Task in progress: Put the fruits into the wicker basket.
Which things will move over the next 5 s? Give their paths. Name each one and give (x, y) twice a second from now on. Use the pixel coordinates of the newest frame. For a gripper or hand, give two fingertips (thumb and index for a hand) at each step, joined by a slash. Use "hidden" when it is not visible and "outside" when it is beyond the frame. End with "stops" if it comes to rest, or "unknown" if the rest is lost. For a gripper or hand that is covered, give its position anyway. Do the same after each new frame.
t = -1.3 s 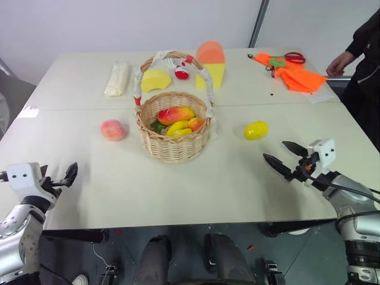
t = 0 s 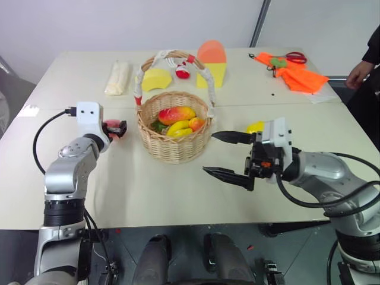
pink peach: (113, 130) (109, 124) (132, 120) (163, 117) (159, 121) (156, 125) (155, 126) (155, 125) (154, 124) (189, 108) (231, 96)
yellow lemon: (256, 130) (256, 130) (256, 130) (255, 129) (252, 127) (248, 124) (220, 125) (189, 128) (157, 131) (194, 114) (236, 102)
wicker basket of fruit: (175, 119) (175, 119) (175, 119) (175, 119) (175, 119) (175, 119) (175, 119) (175, 119) (175, 119) (213, 103) (257, 93)
left gripper: (101, 122)/(125, 122) (100, 116)/(120, 124) (124, 106)/(142, 120) (161, 103)/(181, 121) (152, 112)/(171, 130) (143, 121)/(161, 139) (135, 123)/(152, 143) (134, 123)/(152, 143) (134, 123)/(153, 142) (140, 124)/(158, 143) (145, 126)/(163, 145)
right gripper: (211, 135)/(202, 167) (218, 130)/(208, 162) (230, 121)/(217, 151) (246, 116)/(230, 138) (244, 115)/(233, 136) (243, 113)/(236, 133) (228, 108)/(220, 129) (225, 99)/(211, 118) (223, 90)/(202, 107) (257, 80)/(245, 88) (297, 77)/(291, 78)
human hand: (354, 85)/(349, 88) (366, 96)/(360, 98) (371, 103)/(365, 104) (364, 101)/(358, 101) (349, 90)/(343, 91) (334, 79)/(327, 80) (331, 79)/(325, 81) (341, 89)/(334, 91) (350, 98)/(344, 100) (348, 95)/(343, 97) (346, 93)/(341, 95)

